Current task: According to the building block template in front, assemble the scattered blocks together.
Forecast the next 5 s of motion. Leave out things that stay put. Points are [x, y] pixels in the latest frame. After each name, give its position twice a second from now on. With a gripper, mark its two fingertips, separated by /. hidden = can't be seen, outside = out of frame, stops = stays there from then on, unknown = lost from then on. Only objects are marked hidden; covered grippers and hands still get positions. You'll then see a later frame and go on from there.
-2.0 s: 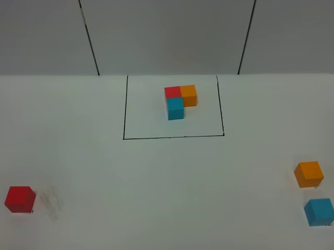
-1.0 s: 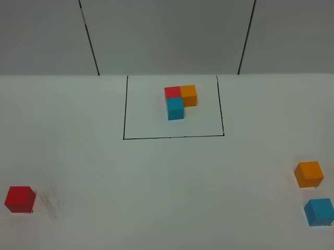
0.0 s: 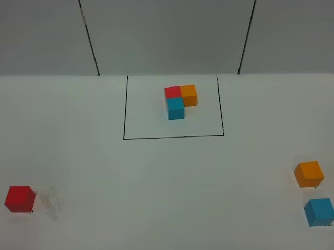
left gripper: outside outside outside outside outside [5, 182]/[0, 183] [11, 189]/[0, 191] [22, 196]/[0, 198] [28, 198]/[0, 200] [30, 200]/[0, 202] [32, 202]/[0, 204]

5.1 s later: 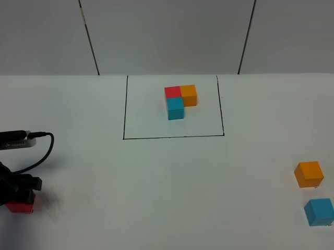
red cube: [20, 199] [20, 199] [17, 200] [14, 198] [25, 184] [46, 161] [67, 139] [106, 138] [144, 146] [150, 159] [155, 167]
left gripper: [32, 203]/[0, 204] [33, 202]/[0, 205] [30, 202]/[2, 203] [27, 200]/[2, 201] [36, 188]/[16, 185] [52, 169]/[43, 160] [69, 150]/[70, 135] [106, 151]/[109, 134] [144, 158]/[146, 141] [151, 170]/[152, 154] [156, 178]/[157, 162]

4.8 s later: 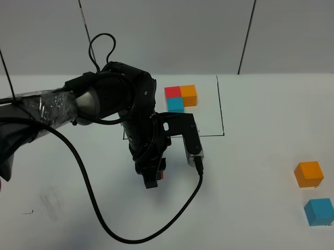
red cube: [154, 166] [157, 168] [160, 172] [161, 176] stops
left gripper: [155, 178]/[156, 161] [158, 179]/[158, 163] [160, 183]/[160, 168] [161, 187]/[161, 171] [161, 187]/[161, 171] [162, 189]/[162, 169] [163, 193]/[162, 164] [130, 168]/[121, 144] [96, 144]/[80, 123] [62, 119]/[39, 103] outside

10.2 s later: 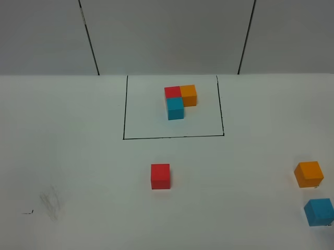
right gripper: outside outside outside outside [324, 173]/[330, 175] [299, 155]/[308, 155] [303, 160]/[315, 157] [292, 171]/[332, 167] [288, 173]/[327, 168] [290, 176]/[329, 172] [294, 175]/[333, 172]

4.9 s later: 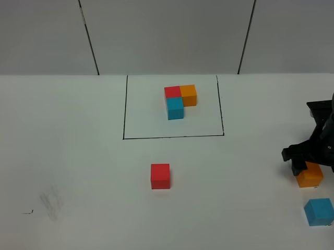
orange cube: [309, 174] [309, 174] [309, 174] [310, 174] [311, 173] [310, 170] [298, 162] [276, 164] [262, 158] [239, 163] [217, 163]
right gripper: [295, 174]/[333, 171] [292, 179]/[330, 176] [292, 183]/[326, 180] [295, 181]/[324, 178] [299, 179]/[325, 176] [298, 177]/[322, 172] [287, 172]/[308, 163] [270, 174]/[282, 161] [260, 171]/[265, 155] [240, 176]/[242, 159] [217, 176]/[220, 159]

